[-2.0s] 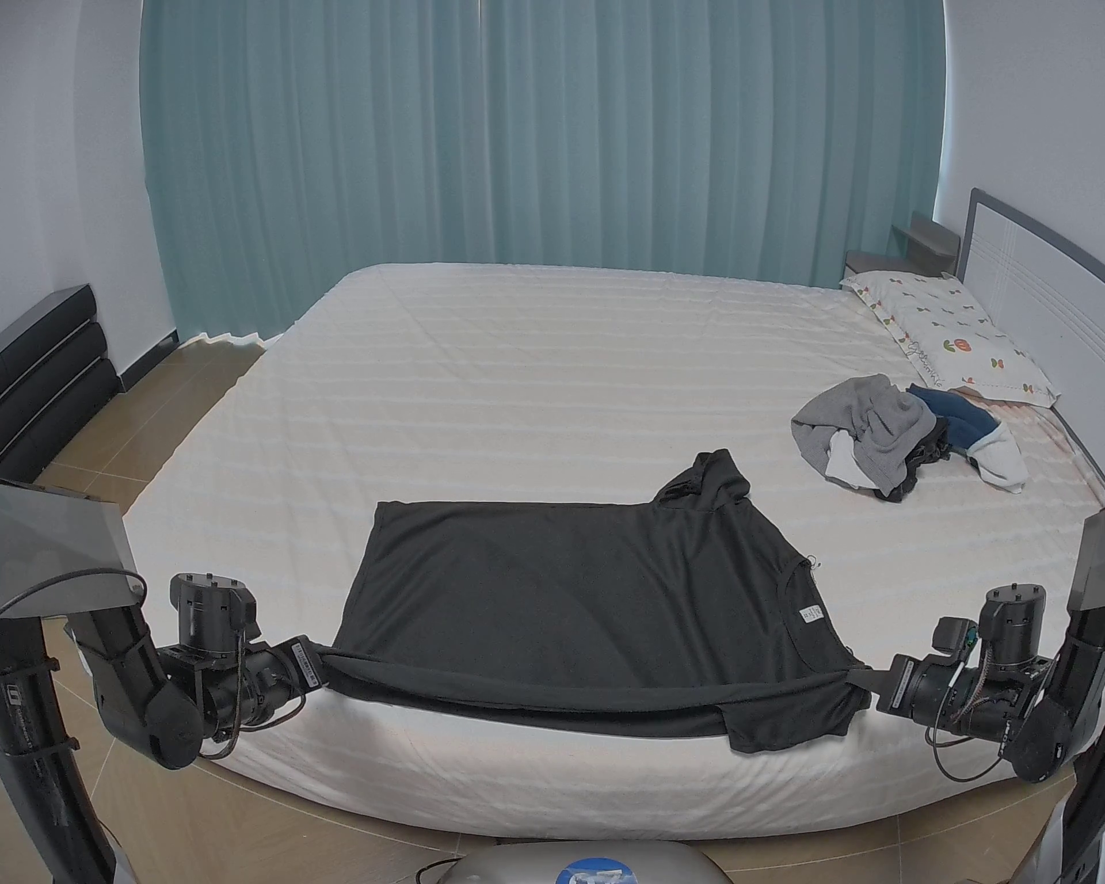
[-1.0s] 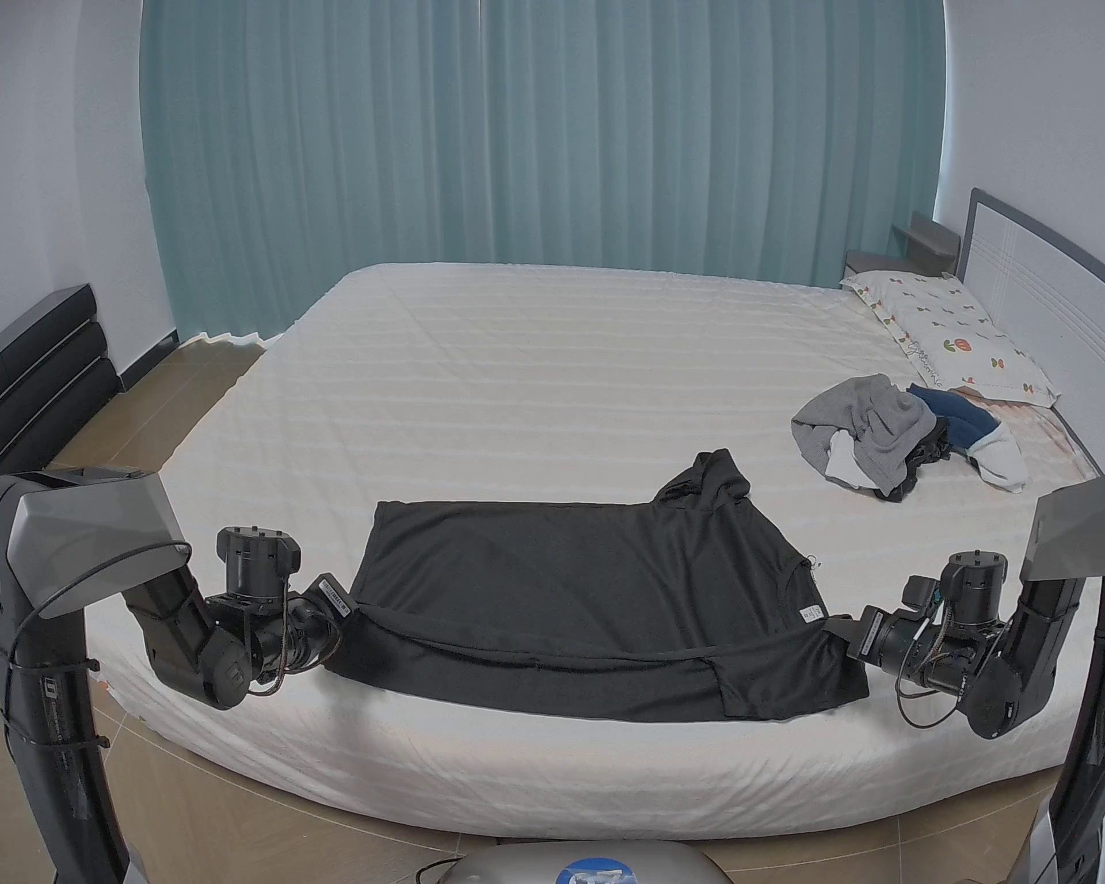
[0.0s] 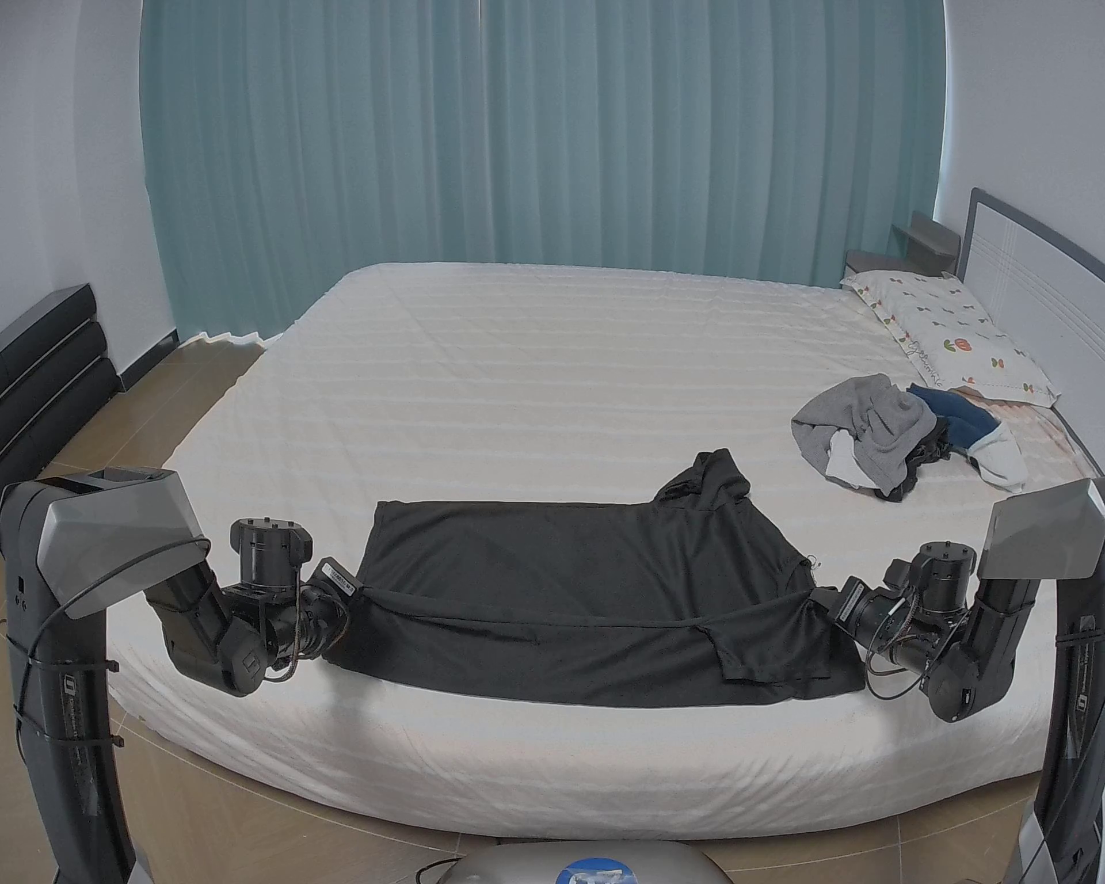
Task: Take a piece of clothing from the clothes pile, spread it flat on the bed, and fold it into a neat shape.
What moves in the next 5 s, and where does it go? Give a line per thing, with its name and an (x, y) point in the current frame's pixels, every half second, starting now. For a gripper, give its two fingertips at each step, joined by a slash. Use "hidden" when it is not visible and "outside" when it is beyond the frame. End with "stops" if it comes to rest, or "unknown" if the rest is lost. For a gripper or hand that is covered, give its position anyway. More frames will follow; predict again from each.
black T-shirt: (599, 597) (599, 597) (599, 597) (599, 612) (599, 622) stops
robot's left gripper: (351, 597)/(353, 593) (339, 619)/(370, 575) (329, 621)/(368, 563) (332, 623)/(373, 564) (370, 653)/(423, 601) (379, 650)/(434, 601) (360, 597)/(408, 544) (346, 594)/(390, 542) (331, 614)/(390, 581) (347, 600)/(405, 567) (342, 618)/(401, 591)
robot's right gripper: (817, 587)/(819, 589) (798, 580)/(828, 604) (826, 563)/(845, 617) (828, 574)/(844, 632) (816, 588)/(834, 645) (812, 594)/(830, 650) (810, 599)/(829, 655) (808, 601)/(827, 657) stops

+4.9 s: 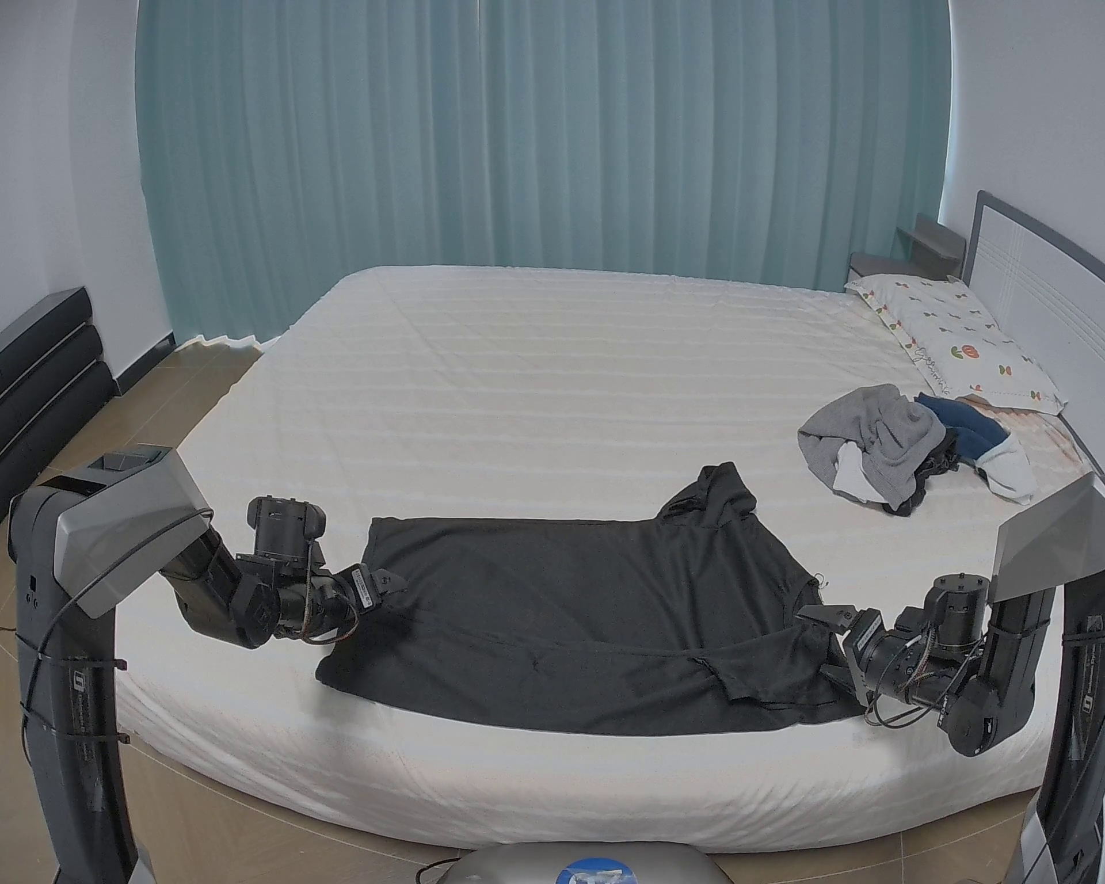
robot's left gripper: (342, 616)/(402, 588) (343, 606)/(401, 578) (356, 609)/(413, 580) (375, 604)/(392, 596) (367, 596)/(370, 594) (357, 596)/(361, 594) (357, 600)/(360, 598) (357, 600)/(360, 598) (353, 601)/(356, 598) (326, 611)/(330, 608) (303, 634)/(307, 631)
robot's right gripper: (804, 606)/(825, 660) (803, 607)/(824, 661) (802, 608)/(824, 661) (802, 608)/(824, 661) (803, 597)/(833, 643) (802, 586)/(841, 620) (783, 602)/(829, 621) (798, 621)/(822, 629) (824, 611)/(826, 612) (849, 613)/(851, 615) (877, 626)/(879, 627)

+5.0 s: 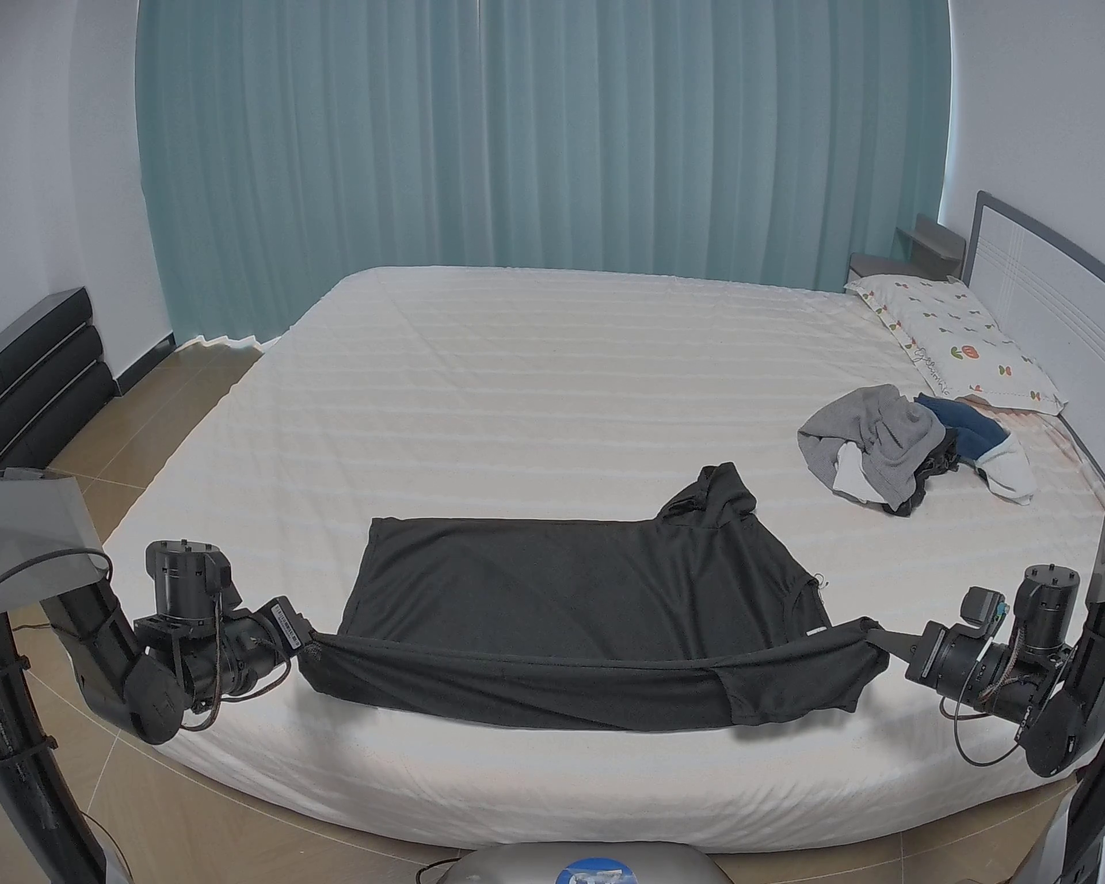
black T-shirt: (601, 620) (602, 626) (602, 625) (600, 623) (599, 622) (599, 622) (599, 622) (596, 622) (588, 627) (582, 641) (582, 653)
robot's left gripper: (303, 634)/(307, 631) (305, 660)/(308, 658) (310, 647)/(314, 645) (331, 622)/(334, 620) (341, 625)/(345, 623) (327, 641)/(365, 615) (307, 646)/(356, 605) (303, 632)/(348, 583) (308, 630)/(353, 581) (308, 613)/(352, 562) (312, 570)/(357, 521)
robot's right gripper: (877, 626)/(879, 627) (877, 660)/(880, 661) (875, 649)/(878, 650) (846, 610)/(849, 611) (831, 611)/(833, 613) (815, 605)/(836, 618) (828, 572)/(845, 624) (843, 557)/(851, 617) (841, 560)/(850, 620) (832, 569)/(845, 625) (827, 576)/(842, 630)

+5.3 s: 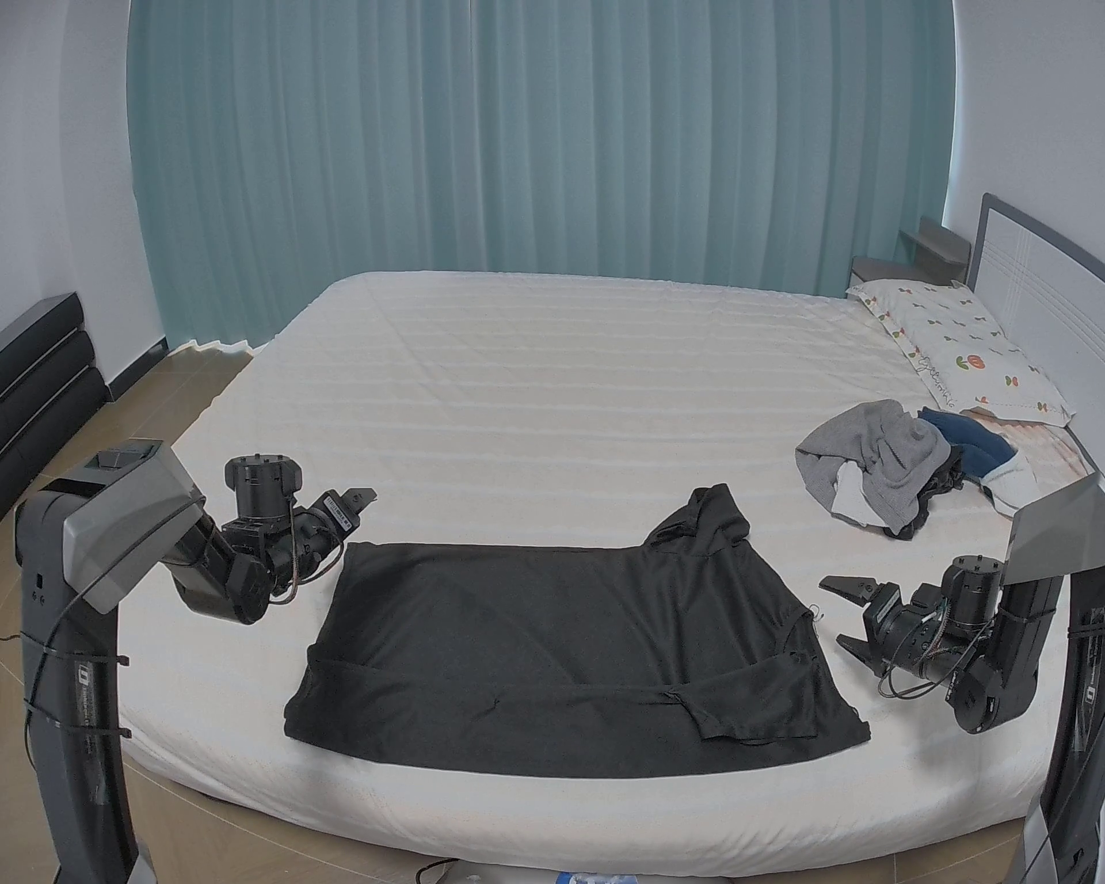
robot's left gripper: (326, 539)/(373, 497) (347, 558)/(394, 522) (357, 548)/(373, 536) (355, 538)/(358, 535) (351, 546)/(354, 543) stops
robot's right gripper: (826, 576)/(841, 631) (825, 577)/(840, 631) (824, 574)/(840, 628) (795, 540)/(820, 591) (746, 516)/(790, 546) (732, 530)/(757, 547) (761, 527)/(763, 529) (788, 537)/(790, 539) (757, 513)/(796, 547) (726, 503)/(767, 536) (738, 499)/(778, 532)

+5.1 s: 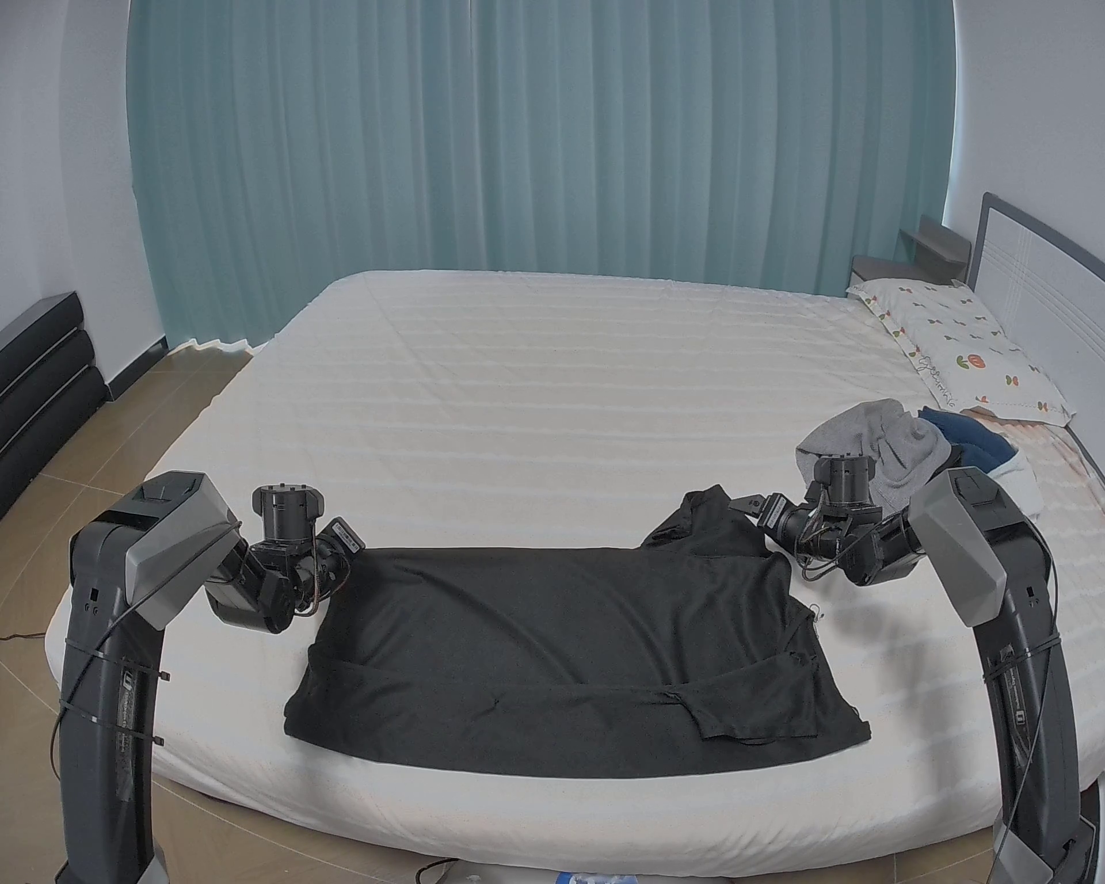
black T-shirt: (582, 651) (582, 651) (580, 647) (578, 641) (577, 638) (577, 650) (577, 677) stops
robot's left gripper: (344, 549)/(347, 546) (343, 547)/(346, 544) (337, 526)/(340, 523) (323, 524)/(327, 521) (322, 524)/(326, 521) (316, 547)/(320, 545) (319, 616)/(323, 615) (323, 647)/(332, 647) (281, 635)/(342, 615) (288, 618)/(344, 587) (334, 623)/(390, 590)
robot's right gripper: (740, 499)/(780, 532) (762, 513)/(764, 514) (784, 469)/(786, 471) (797, 461)/(799, 464) (805, 470)/(807, 472) (816, 507)/(817, 510) (819, 590)/(821, 591) (811, 631)/(816, 634) (797, 582)/(833, 619) (800, 559)/(829, 610) (798, 561)/(825, 612)

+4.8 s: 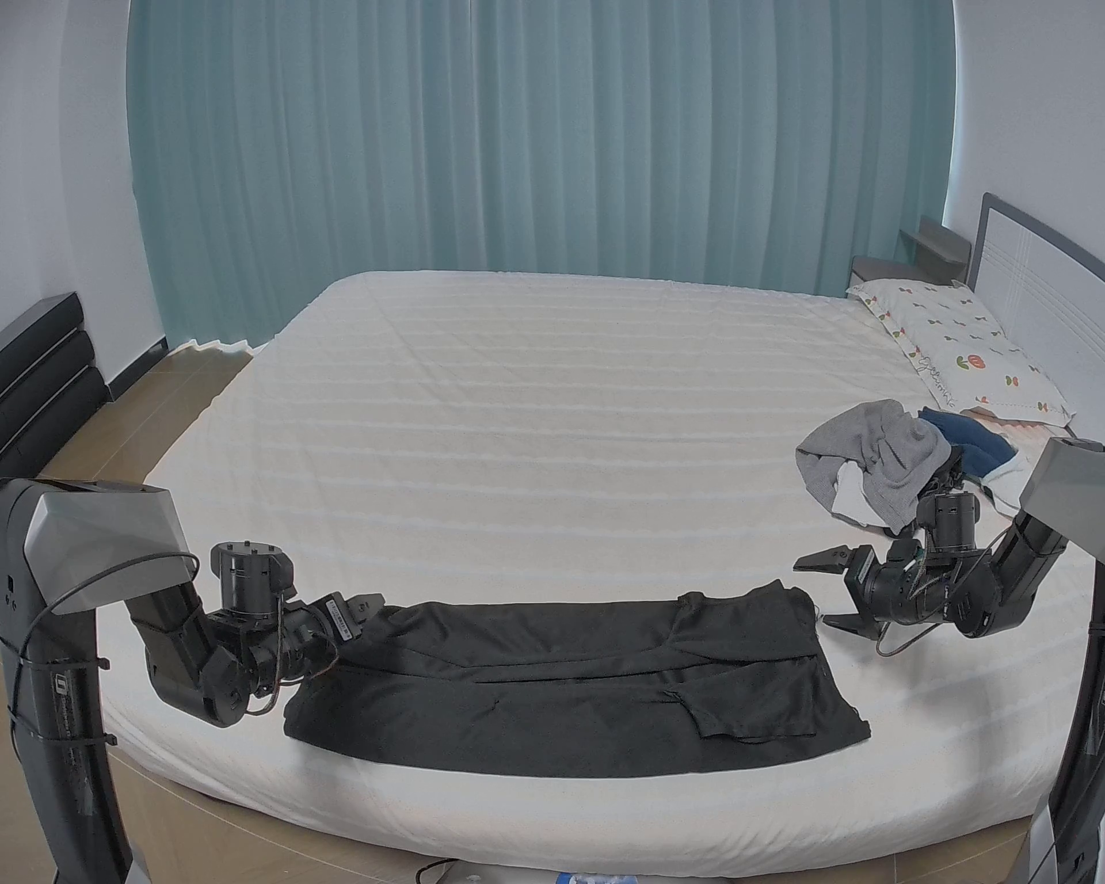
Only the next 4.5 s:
robot's left gripper: (322, 629)/(381, 601) (334, 608)/(389, 570) (366, 620)/(424, 583) (363, 670)/(429, 644) (338, 631)/(403, 599) (321, 606)/(381, 570) (316, 619)/(374, 586) (339, 609)/(342, 607) (323, 597)/(326, 595) (321, 597)/(324, 595)
robot's right gripper: (800, 559)/(828, 611) (795, 568)/(823, 618) (794, 571)/(822, 620) (794, 572)/(822, 621) (794, 573)/(821, 621) (792, 574)/(820, 622) (791, 576)/(819, 624) (790, 570)/(819, 617) (779, 562)/(812, 607) (797, 593)/(799, 596)

